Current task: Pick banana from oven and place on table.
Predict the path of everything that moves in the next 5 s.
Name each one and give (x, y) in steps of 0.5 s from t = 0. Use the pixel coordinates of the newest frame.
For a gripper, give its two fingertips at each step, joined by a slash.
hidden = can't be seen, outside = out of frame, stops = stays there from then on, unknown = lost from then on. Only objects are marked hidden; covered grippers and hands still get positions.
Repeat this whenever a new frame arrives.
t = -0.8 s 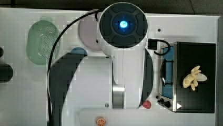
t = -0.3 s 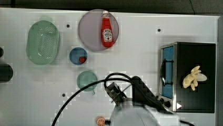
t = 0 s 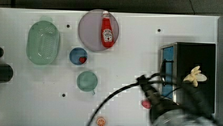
peeled yellow toy banana: (194, 78) (194, 78) (194, 78) (194, 78) hidden (196, 77) (211, 75) hidden hidden hidden (121, 74)
gripper: (159, 107)/(143, 82) (198, 94)/(187, 74) (212, 105)/(202, 88) (207, 94)/(198, 78) (198, 87)/(192, 77) (199, 79)/(195, 73) (222, 80)/(216, 74) (163, 76)/(154, 69) (119, 80)/(113, 74) (119, 79)/(115, 74) (121, 78)/(117, 71)

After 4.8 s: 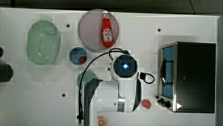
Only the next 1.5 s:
gripper: (121, 79)/(118, 73) (121, 82)/(114, 72) (123, 81)/(113, 66) (133, 82)/(118, 58)

